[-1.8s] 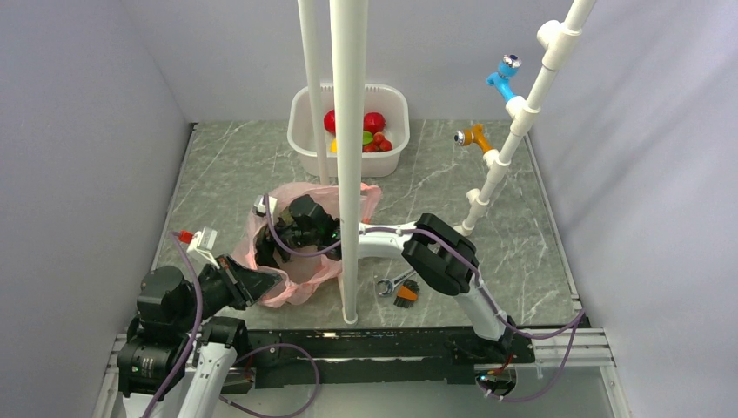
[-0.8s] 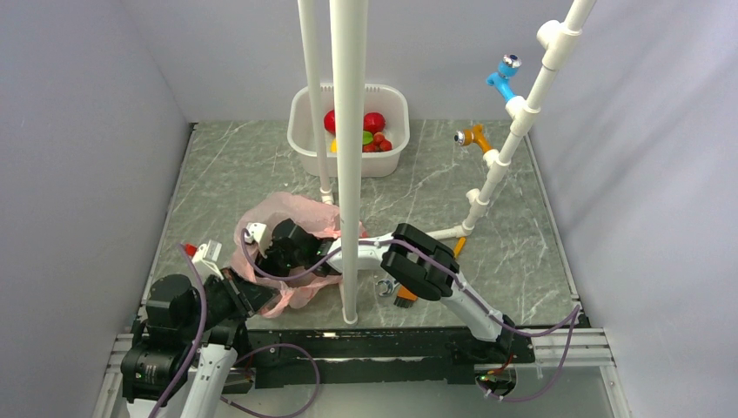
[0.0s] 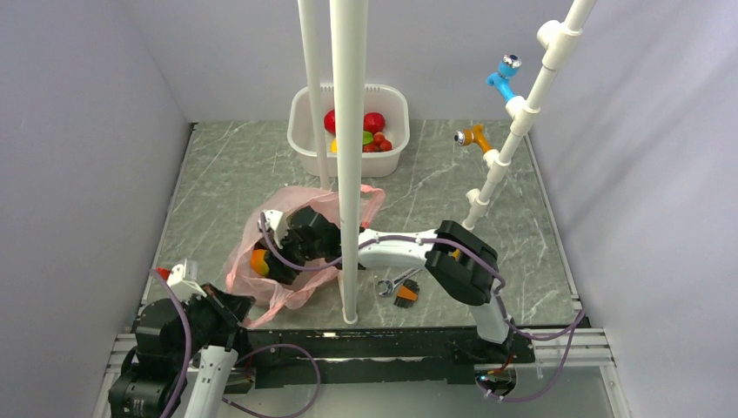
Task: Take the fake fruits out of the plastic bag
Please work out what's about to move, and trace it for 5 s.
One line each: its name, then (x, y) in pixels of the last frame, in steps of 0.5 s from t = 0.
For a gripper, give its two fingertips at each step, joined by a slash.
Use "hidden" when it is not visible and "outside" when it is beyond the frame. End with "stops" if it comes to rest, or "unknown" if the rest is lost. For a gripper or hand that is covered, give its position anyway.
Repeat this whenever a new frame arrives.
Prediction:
orange and green fake mango: (263, 262) (284, 246) (299, 230) (317, 202) (348, 146) hidden hidden hidden (362, 140) stops
robot's right gripper: (268, 277)/(275, 258) (296, 263)/(305, 244) (307, 241)/(317, 224) (321, 214)/(332, 195) (347, 153)/(366, 141) (350, 127)/(370, 120) (355, 134)/(374, 130) (354, 144)/(372, 139) (353, 137)/(380, 130) (363, 164)/(392, 155) (380, 203)/(407, 189)

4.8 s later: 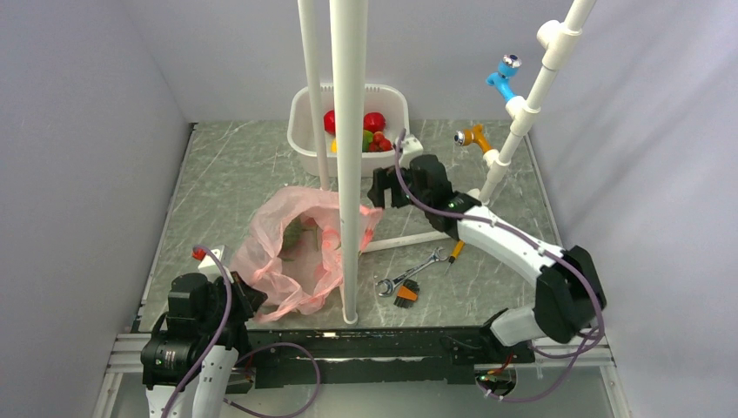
pink plastic bag: (299, 251) (297, 252) (296, 253) (296, 253) (295, 251) (295, 250) (294, 247) (292, 241) (288, 239) (282, 238) (280, 236)
robot's left gripper: (265, 294)/(265, 294) (267, 295)/(267, 295) (268, 306)/(268, 306) (259, 320)/(273, 319) (230, 260)/(260, 260) (252, 234)/(282, 233) (262, 193)/(262, 193) (284, 258)/(284, 258) (271, 273)/(271, 273) (262, 273)/(263, 273) (257, 271)/(258, 271)
robot's right gripper: (369, 193)/(396, 183) (375, 206)/(399, 189) (309, 253)/(314, 245) (302, 266)/(308, 261) (309, 278)/(315, 274) (309, 278)/(315, 275) (303, 264)/(309, 260) (309, 241)/(322, 234) (304, 251)/(319, 237) (278, 236)/(298, 217) (259, 223)/(279, 199)

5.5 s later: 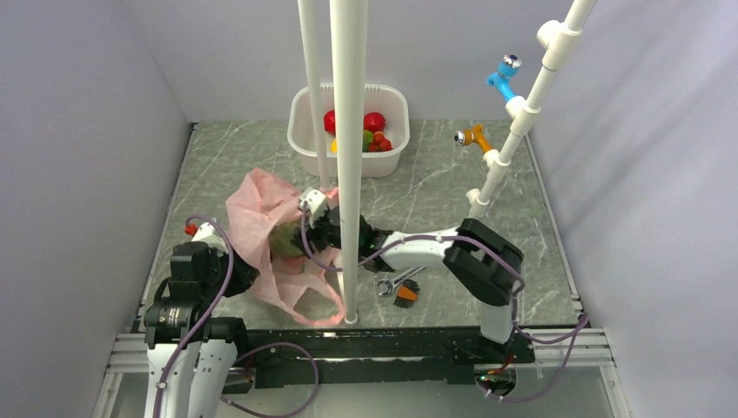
pink plastic bag: (283, 242) (283, 245) (282, 247) (276, 245) (266, 236) (267, 238) (280, 243) (284, 244) (290, 247) (295, 248) (295, 254)
dark green fake melon: (287, 240) (292, 236) (288, 234) hidden (278, 217) (278, 219) hidden hidden hidden hidden (295, 253)
robot's left gripper: (256, 271)/(257, 271) (256, 272)/(256, 271) (242, 279)/(242, 279) (243, 290)/(243, 290) (244, 291)/(244, 291) (245, 292)/(245, 292) (246, 291)/(247, 290) (245, 294)/(255, 290) (235, 266)/(264, 261) (263, 266)/(284, 265) (271, 280)/(271, 280)
robot's right gripper: (292, 240)/(307, 221) (310, 260)/(327, 239) (274, 275)/(286, 255) (248, 272)/(261, 250) (248, 270)/(263, 243) (257, 261)/(266, 247) (268, 243)/(277, 232) (279, 267)/(288, 255) (285, 278)/(302, 257) (294, 274)/(312, 253) (295, 280)/(301, 265)

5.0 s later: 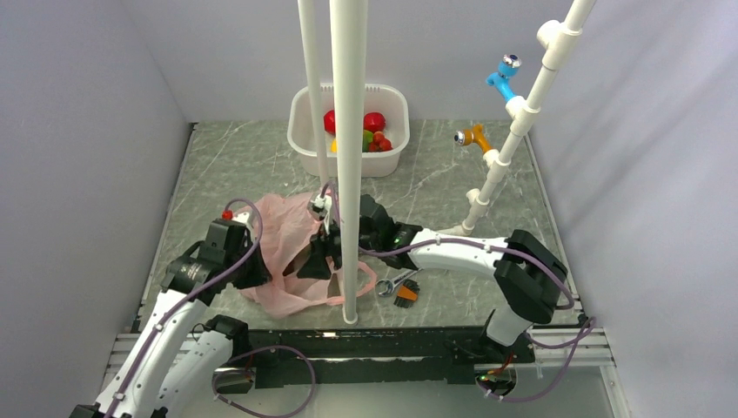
dark green fake melon: (295, 253) hidden hidden hidden hidden hidden hidden (288, 234) hidden hidden hidden
robot's left gripper: (271, 277)/(271, 277) (272, 289)/(272, 289) (274, 292)/(279, 291) (277, 290)/(283, 287) (265, 294)/(283, 285) (260, 267)/(294, 266) (268, 267)/(269, 267) (272, 269)/(272, 269) (273, 272)/(273, 272) stops
robot's right gripper: (297, 275)/(304, 259) (294, 315)/(297, 308) (294, 297)/(305, 283) (292, 282)/(302, 261) (294, 314)/(300, 304) (293, 311)/(300, 300) (301, 291)/(312, 280) (286, 270)/(292, 265) (296, 274)/(309, 264) (285, 269)/(302, 257) (278, 261)/(296, 254)

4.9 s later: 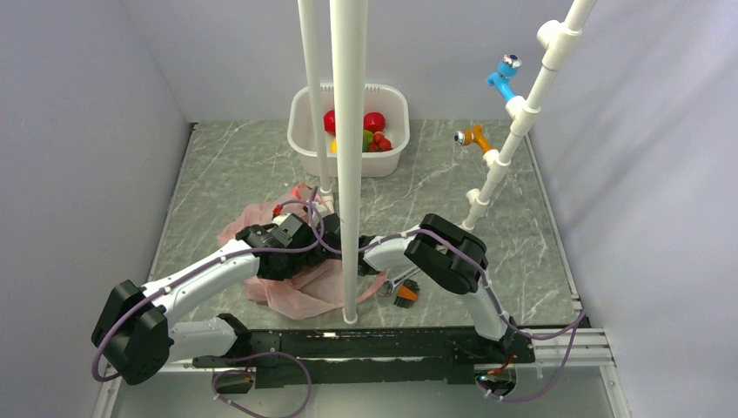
small dark red fake fruit: hidden hidden hidden hidden hidden hidden hidden hidden hidden (308, 266) (325, 252)
robot's left gripper: (274, 275)/(274, 275) (274, 274)/(274, 274) (273, 276)/(273, 276) (276, 277)/(276, 277) (279, 301)/(279, 301) (279, 292)/(279, 292) stops
robot's right gripper: (279, 262)/(297, 255) (273, 261)/(292, 254) (281, 261)/(289, 258) (292, 250)/(294, 249) (286, 273)/(301, 259) (294, 285)/(311, 265) (289, 277)/(304, 259) (286, 274)/(298, 261) (288, 273)/(298, 263) (299, 261)/(306, 254) (322, 240)/(329, 236)

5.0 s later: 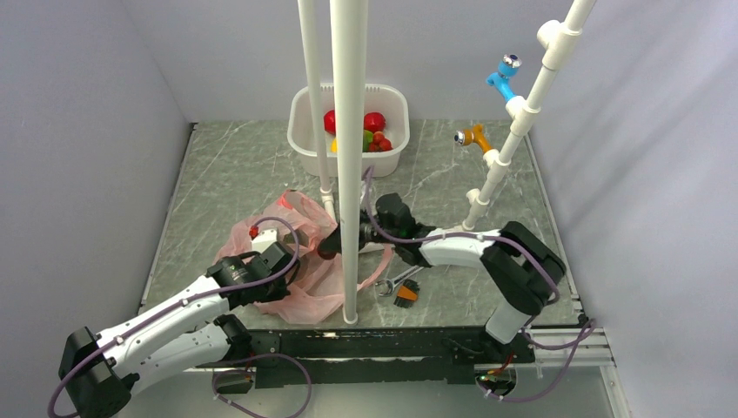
small dark red fake fruit: (326, 251) (369, 159) hidden hidden hidden hidden hidden hidden hidden hidden hidden
robot's left gripper: (280, 291)/(280, 291) (280, 290)/(280, 290) (279, 290)/(281, 290) (266, 262)/(299, 259) (254, 240)/(284, 243) (243, 241)/(243, 241) (255, 249)/(255, 249) (309, 218)/(309, 218) (270, 269)/(270, 269) (250, 275)/(250, 275) (247, 276)/(247, 276)
robot's right gripper: (320, 245)/(327, 241) (349, 158)/(358, 155) (358, 126)/(368, 124) (358, 137)/(371, 134) (361, 145)/(385, 141) (348, 178)/(371, 169) (297, 237)/(310, 219) (320, 246)/(337, 234) (297, 259)/(313, 237) (273, 265)/(295, 240) (284, 254)/(308, 231)

